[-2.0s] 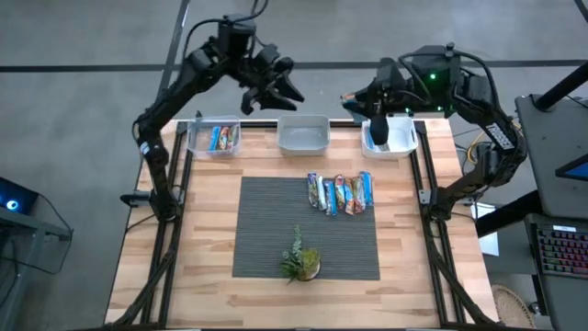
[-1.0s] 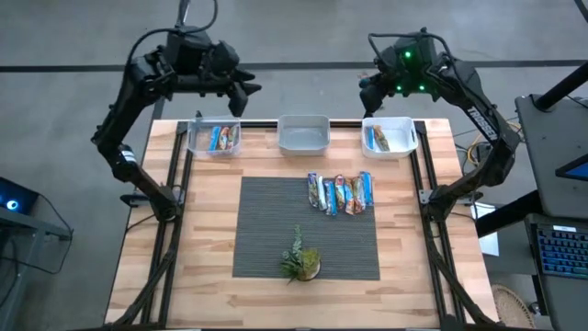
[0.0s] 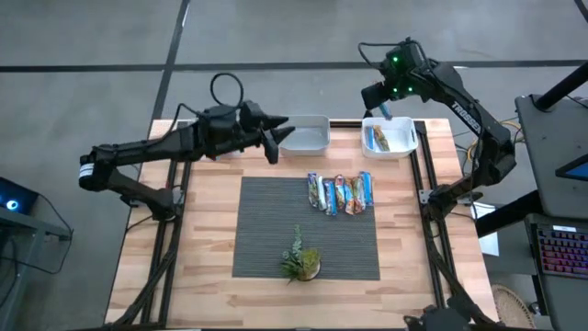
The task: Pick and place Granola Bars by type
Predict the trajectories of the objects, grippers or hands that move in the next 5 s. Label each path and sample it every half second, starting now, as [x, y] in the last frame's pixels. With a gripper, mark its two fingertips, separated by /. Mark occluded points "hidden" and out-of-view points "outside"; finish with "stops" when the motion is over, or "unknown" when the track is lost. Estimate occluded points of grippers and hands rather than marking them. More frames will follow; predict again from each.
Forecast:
blue and brown granola bar: [382, 105] [389, 121] [389, 125] [389, 131] [387, 133] [383, 136] stops
robot's left gripper: [288, 118]/[293, 126] [288, 123]/[293, 131] [288, 126]/[293, 134] [288, 126]/[293, 134] [288, 126]/[293, 134] [288, 127]/[292, 135] [288, 127]/[292, 135] [288, 127]/[292, 135] [288, 127]/[292, 135] [290, 133]/[294, 141] [292, 143]/[292, 144]
robot's right gripper: [373, 94]/[377, 92] [385, 109]/[388, 109] [388, 110]/[392, 111] [384, 119]/[387, 119] [382, 126]/[385, 126] [381, 125]/[385, 125] [380, 128]/[388, 128] [377, 129]/[383, 129] [368, 116]/[368, 116] [371, 120]/[371, 120] [374, 136]/[374, 136]

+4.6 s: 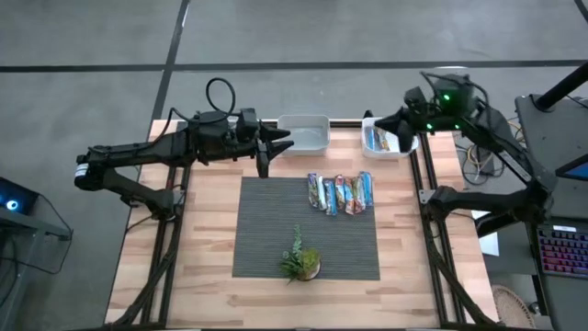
robot's left gripper: [290, 133]/[293, 141] [292, 146]/[292, 147] [288, 158]/[288, 158] [273, 158]/[273, 158] [258, 160]/[258, 160] [249, 160]/[249, 160] [235, 165]/[235, 165] stops
robot's right gripper: [374, 124]/[374, 124] [371, 139]/[371, 139] [364, 148]/[364, 148] [364, 147]/[364, 147] [352, 155]/[352, 155] [350, 161]/[350, 161] [351, 160]/[351, 160] [349, 170]/[349, 170] [358, 185]/[359, 185] [354, 186]/[366, 179] [361, 190]/[376, 185]

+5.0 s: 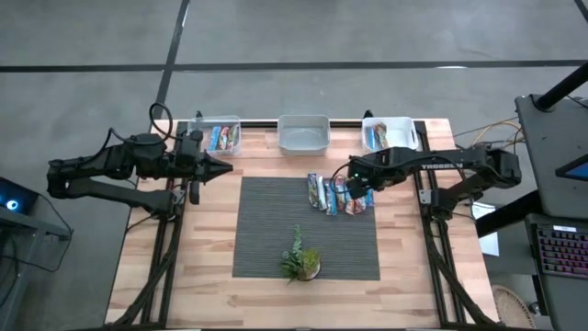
blue granola bar: [367, 188] [367, 188] [367, 188] [367, 188] [368, 189] [360, 173] [349, 154] [338, 134] [325, 126] [315, 127] [315, 126]
robot's right gripper: [361, 190]/[376, 185] [362, 185]/[375, 182] [361, 187]/[373, 183] [363, 189]/[375, 186] [365, 189]/[371, 188] [366, 188]/[369, 187] [355, 170]/[357, 170] [334, 135]/[336, 134] [318, 120]/[320, 119] [308, 124]/[311, 123] [310, 124]/[313, 123]

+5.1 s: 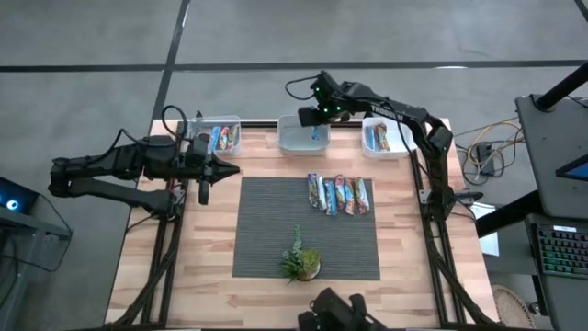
blue granola bar: [316, 126] [318, 124] [312, 125] [307, 126] [308, 131] [311, 134] [316, 134] [316, 134] [315, 135] stops

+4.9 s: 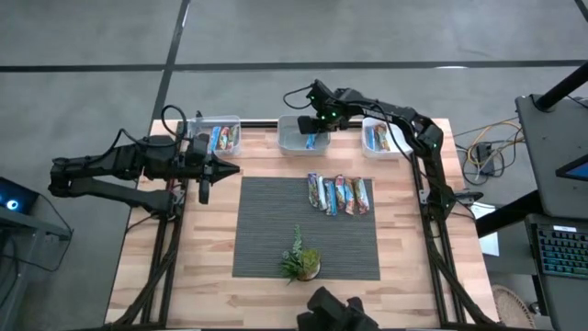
robot's right gripper: [310, 133]/[318, 132] [309, 125]/[313, 125] [313, 117]/[313, 117] [312, 137]/[312, 137] [323, 167]/[323, 167] [338, 199]/[338, 199] [350, 196]/[350, 196] [372, 189]/[372, 189] [379, 182]/[379, 182] [374, 185]/[374, 185] [369, 187]/[369, 187]

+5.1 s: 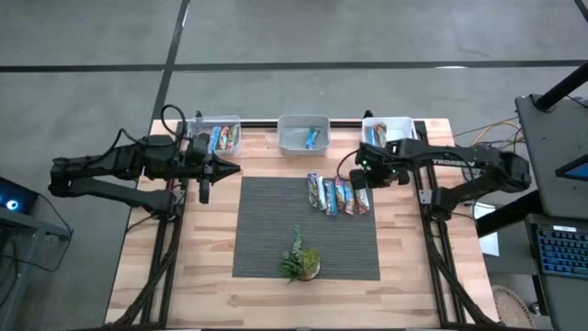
robot's right gripper: [369, 187]/[369, 187] [361, 187]/[361, 187] [358, 190]/[358, 190] [356, 190]/[356, 190] [358, 191]/[358, 191] [357, 189]/[361, 188] [355, 189]/[367, 186] [356, 191]/[369, 189] [356, 192]/[367, 190] [359, 192]/[364, 191] [360, 192]/[363, 192]

